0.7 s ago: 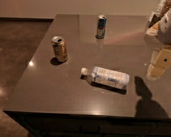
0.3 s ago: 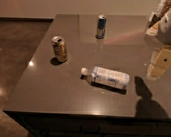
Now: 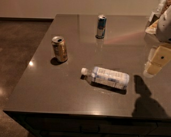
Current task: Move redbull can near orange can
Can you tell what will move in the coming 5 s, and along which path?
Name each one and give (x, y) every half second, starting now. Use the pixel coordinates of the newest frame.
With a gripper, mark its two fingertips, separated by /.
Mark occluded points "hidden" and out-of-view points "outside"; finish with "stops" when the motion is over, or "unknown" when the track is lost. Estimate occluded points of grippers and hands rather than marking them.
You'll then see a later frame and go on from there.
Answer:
robot gripper: (147, 75)/(149, 60) (132, 65)/(135, 51) (121, 56)/(125, 44) (111, 47)/(116, 37) (102, 39)/(107, 30) (98, 35)/(104, 26) (95, 32)/(102, 24) (92, 29)/(100, 21) (90, 27)/(99, 20) (92, 25)/(98, 20) (94, 23)/(98, 19)

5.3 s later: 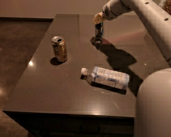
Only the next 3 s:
blue and silver Red Bull can: (99, 26) (97, 29) (95, 32) (89, 36) (82, 42) (79, 44) (76, 45)
robot gripper: (95, 22)/(98, 18) (93, 25)/(96, 21) (92, 29)/(94, 24) (85, 33)/(88, 27) (79, 40)/(81, 33) (75, 42)/(78, 36) (72, 43)/(75, 37)

